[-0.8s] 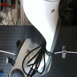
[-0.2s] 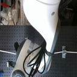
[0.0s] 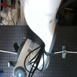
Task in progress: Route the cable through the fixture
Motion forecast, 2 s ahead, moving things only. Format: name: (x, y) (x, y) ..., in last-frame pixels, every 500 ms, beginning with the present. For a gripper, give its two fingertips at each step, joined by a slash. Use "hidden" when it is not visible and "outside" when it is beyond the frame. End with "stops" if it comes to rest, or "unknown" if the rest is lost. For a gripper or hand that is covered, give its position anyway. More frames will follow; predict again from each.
robot gripper: (25, 54)/(24, 56) (24, 52)/(23, 54) (24, 50)/(22, 52) (23, 49)/(22, 51) (21, 49)/(20, 51)

